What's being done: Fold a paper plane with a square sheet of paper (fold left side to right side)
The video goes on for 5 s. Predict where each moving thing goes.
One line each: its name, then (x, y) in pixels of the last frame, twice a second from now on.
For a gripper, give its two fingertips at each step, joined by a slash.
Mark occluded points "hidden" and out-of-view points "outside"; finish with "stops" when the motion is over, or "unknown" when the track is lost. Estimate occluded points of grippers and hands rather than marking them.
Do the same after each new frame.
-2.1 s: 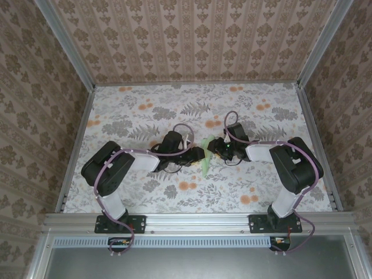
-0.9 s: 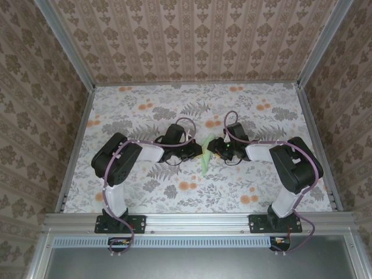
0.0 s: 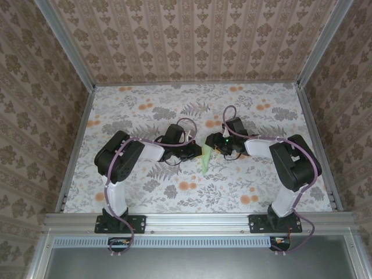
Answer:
robot's right gripper: (206, 143)/(213, 148) (205, 143)/(212, 148) (205, 144)/(212, 148) (205, 144)/(212, 148) (205, 142)/(214, 147) (207, 139)/(214, 143) (205, 140)/(211, 144) (204, 137)/(210, 141) (203, 142)/(210, 145) (206, 145)/(213, 148) (206, 146)/(213, 149)

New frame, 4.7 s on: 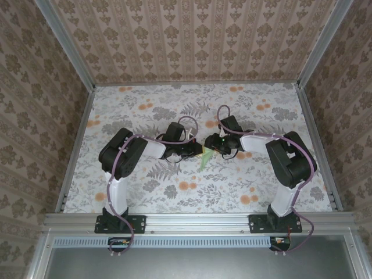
robot's left gripper: (204, 152)/(204, 152) (198, 154)/(201, 153) (204, 159)/(207, 158) (207, 164)/(210, 163) (204, 166)/(207, 165) (204, 167)/(206, 166) stops

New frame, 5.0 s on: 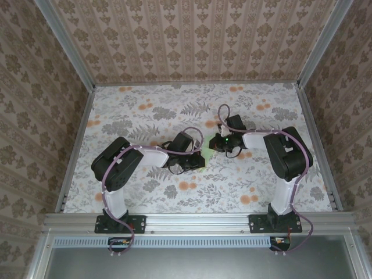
robot's left gripper: (204, 167)/(204, 166) (204, 166)/(204, 166) (204, 166)/(204, 166) (204, 166)/(204, 166) (204, 166)/(204, 166) (201, 166)/(203, 165) (203, 170)/(204, 170) (202, 171)/(204, 170) (200, 173)/(201, 173) (196, 172)/(198, 171) (176, 153)/(183, 151)
robot's right gripper: (210, 147)/(210, 147) (213, 141)/(213, 141) (218, 131)/(218, 132) (219, 130)/(219, 130) (207, 149)/(208, 150) (207, 151)/(207, 151) (206, 151)/(207, 151) (207, 151)/(207, 151) (207, 151)/(207, 151) (206, 148)/(209, 149) (208, 142)/(219, 143)

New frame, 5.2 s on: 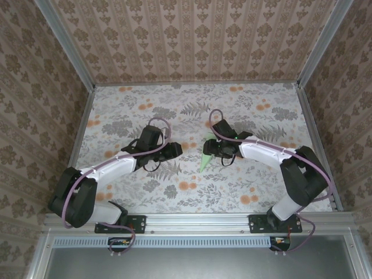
green paper plane: (208, 149) (204, 150) (204, 153) (213, 157) (213, 157) (212, 155) (213, 138) (213, 128) stops
robot's left gripper: (174, 153)/(181, 151) (172, 154)/(179, 152) (168, 153)/(176, 151) (166, 153)/(177, 150) (160, 148)/(173, 145) (158, 148)/(170, 144) (150, 142)/(165, 138) (148, 145)/(164, 141) (147, 147)/(162, 142) (145, 145)/(160, 139) (135, 135)/(151, 129)
robot's right gripper: (207, 150)/(218, 152) (206, 152)/(206, 152) (216, 163)/(217, 163) (219, 157)/(227, 158) (207, 166)/(218, 165) (212, 163)/(213, 163) (213, 138)/(213, 138) (212, 134)/(213, 134) (211, 135)/(214, 135) (210, 134)/(215, 134) (217, 126)/(231, 125)

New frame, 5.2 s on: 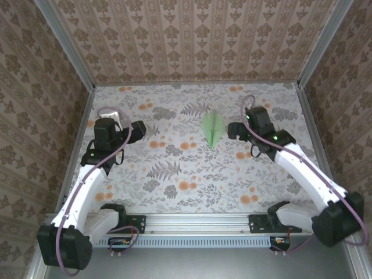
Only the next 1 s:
robot's left gripper: (122, 130)/(141, 124) (108, 139)/(129, 136) (114, 135)/(134, 135)
robot's right gripper: (232, 128)/(254, 129) (254, 136)/(275, 139) (251, 129)/(271, 130)

